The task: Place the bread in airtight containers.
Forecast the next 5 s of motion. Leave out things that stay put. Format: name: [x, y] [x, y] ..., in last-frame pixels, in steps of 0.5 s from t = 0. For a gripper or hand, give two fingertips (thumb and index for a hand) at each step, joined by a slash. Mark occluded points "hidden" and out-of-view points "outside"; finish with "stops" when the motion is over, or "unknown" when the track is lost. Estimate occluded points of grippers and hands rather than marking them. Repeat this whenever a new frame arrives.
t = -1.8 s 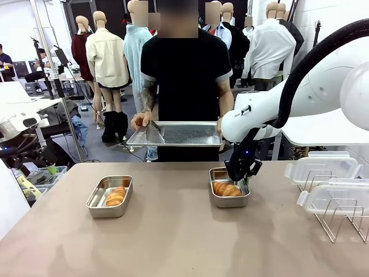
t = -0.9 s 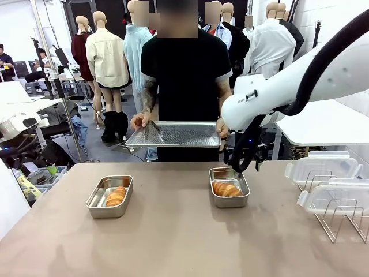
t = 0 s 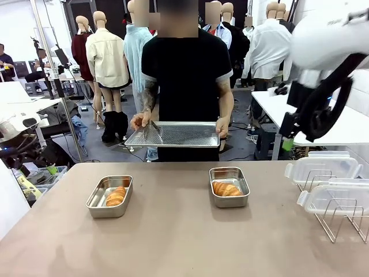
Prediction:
flat metal tray: [174, 134] [174, 134] [186, 132] [222, 125] [278, 109] [307, 115] [321, 120] stops
metal tongs: [152, 132] [152, 131] [161, 130] [195, 125] [274, 113] hidden [325, 125] stops
hand on the left: [144, 125]/[137, 129] [143, 125]/[137, 129] [151, 124]/[146, 129] [185, 121]/[183, 129] [269, 111]/[273, 121] [293, 111]/[297, 118] [305, 111]/[308, 119] [267, 127]/[268, 135] [204, 153]/[199, 160] [166, 162]/[163, 170] [156, 164]/[154, 171]
hand on the right: [217, 132]/[220, 137] [217, 131]/[220, 137] [225, 128]/[228, 132] [245, 118]/[249, 119] [267, 100]/[277, 100] outside outside outside [247, 149]/[252, 155] [227, 158]/[232, 163] [219, 160]/[222, 167]

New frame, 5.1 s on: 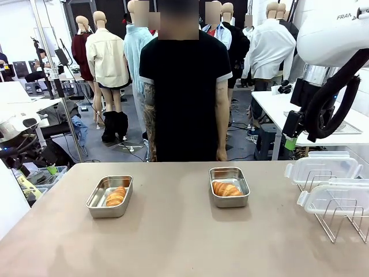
clear plastic lid: [341, 198] [341, 198] [341, 198] [341, 198] [341, 198] [341, 198] [341, 198] [341, 198] [340, 197] [339, 195] [337, 191]
hand on the left: [155, 164]/[153, 171] [156, 162]/[153, 170] [162, 163]/[160, 171] stops
hand on the right: [218, 160]/[221, 167] [220, 160]/[223, 167] [227, 160]/[231, 167] stops
robot's right gripper: [311, 142]/[289, 149] [311, 142]/[289, 149] [326, 149]/[314, 166] [335, 161]/[351, 180] [335, 162]/[355, 181] [334, 173]/[352, 192] [324, 178]/[340, 197] [321, 187]/[335, 203] [324, 192]/[329, 199] [325, 194]/[326, 195] [324, 194]/[325, 195]

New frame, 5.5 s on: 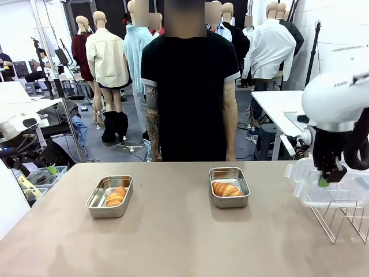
clear plastic lid: [336, 188] [326, 163] [281, 91] [265, 93] [257, 93] [256, 93] [254, 94] [238, 104] [204, 113] [178, 120] [169, 123]
hand on the left: [161, 162]/[158, 170] [161, 162]/[158, 170] [165, 160]/[161, 168] [214, 128]/[218, 141] [251, 112]/[256, 123] [254, 115]/[258, 123] [252, 116]/[256, 124] [229, 124]/[229, 132] [191, 121]/[190, 127] [166, 119]/[164, 126] [159, 120]/[154, 129]
hand on the right: [227, 162]/[229, 168] [227, 162]/[229, 168] [228, 161]/[233, 167] [231, 110]/[237, 117] [237, 80]/[242, 87] [238, 81]/[243, 87] [237, 81]/[241, 87] [229, 91]/[234, 85] [211, 104]/[215, 107] [192, 114]/[194, 122] [183, 117]/[185, 125]
robot's right gripper: [322, 187]/[324, 189] [311, 150]/[312, 152] [270, 76]/[269, 76] [257, 71]/[256, 71] [253, 79]/[251, 79] [252, 79]/[251, 79] [254, 79]/[248, 79] [273, 90]/[266, 94] [314, 113]/[332, 120] [322, 120]/[341, 130] [322, 120]/[339, 132]

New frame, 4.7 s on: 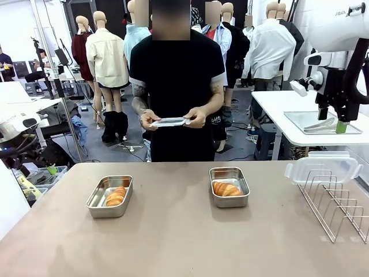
clear plastic lid: [171, 122] [168, 123] [168, 125] [167, 129] [139, 144] [109, 187] [109, 190] stops
hand on the left: [160, 119]/[157, 128] [157, 121]/[153, 129] [159, 122]/[153, 130] [157, 127]/[152, 134] [130, 141]/[117, 147] [97, 183]/[82, 189] [98, 185]/[83, 191] [101, 185]/[87, 191] [106, 181]/[96, 187] [111, 177]/[105, 184] [116, 174]/[111, 181]
hand on the right: [184, 117]/[186, 125] [182, 118]/[184, 126] [182, 119]/[184, 127] [180, 125]/[184, 132] [154, 138]/[161, 144] [125, 178]/[135, 182] [125, 181]/[136, 190] [122, 183]/[130, 195] [114, 183]/[115, 197] [107, 184]/[102, 201] [104, 195]/[99, 212]

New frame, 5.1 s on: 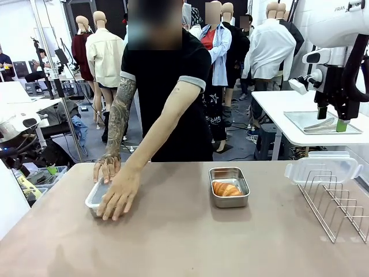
hand on the left: [117, 173]/[112, 181] [140, 156]/[132, 158] [152, 161]/[148, 168] [161, 161]/[157, 168] [164, 160]/[160, 168] [163, 160]/[159, 168] [159, 160]/[156, 168] [160, 161]/[157, 168] [162, 161]/[158, 168] [164, 161]/[160, 168] [165, 161]/[161, 168]
hand on the right: [104, 197]/[98, 215] [183, 149]/[179, 147] [228, 160]/[233, 163] [223, 160]/[227, 166] [224, 160]/[228, 167] [223, 161]/[227, 167] [220, 161]/[223, 168] [223, 161]/[226, 168] [226, 161]/[229, 168] stops
robot's right gripper: [322, 120]/[339, 132] [322, 120]/[339, 132] [322, 120]/[339, 132] [322, 120]/[339, 132] [322, 120]/[339, 132] [322, 120]/[339, 132] [322, 120]/[339, 132] [322, 120]/[339, 132] [323, 122]/[338, 134] [322, 135]/[333, 148] [321, 144]/[333, 157]

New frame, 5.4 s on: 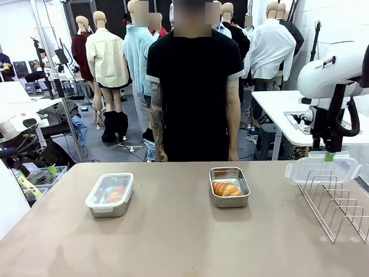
clear plastic lid: [323, 169] [323, 168] [322, 167] [321, 163] [322, 158] [322, 154] [294, 123] [272, 98] [269, 100] [266, 102] [264, 103]
hand on the left: [167, 160]/[163, 168] [167, 160]/[163, 168] [166, 160]/[162, 168] [166, 161]/[162, 168] [165, 161]/[161, 168] [164, 161]/[160, 168] [165, 161]/[161, 168] [170, 156]/[167, 164] [196, 134]/[198, 140] [222, 111]/[228, 116] [238, 97]/[247, 102]
hand on the right: [229, 161]/[232, 168] [229, 161]/[232, 168] [229, 161]/[232, 168] [229, 161]/[232, 168] [228, 161]/[232, 168] [228, 161]/[231, 168] [228, 161]/[232, 168] [231, 157]/[236, 164] [250, 138]/[256, 147] [269, 119]/[276, 130] [280, 108]/[288, 119]
robot's right gripper: [316, 150]/[327, 162] [310, 154]/[320, 164] [314, 159]/[317, 163] [315, 160]/[316, 161] [315, 160]/[316, 161] [315, 147]/[316, 148] [293, 108]/[293, 109] [265, 91]/[265, 93] [259, 96]/[260, 97] stops

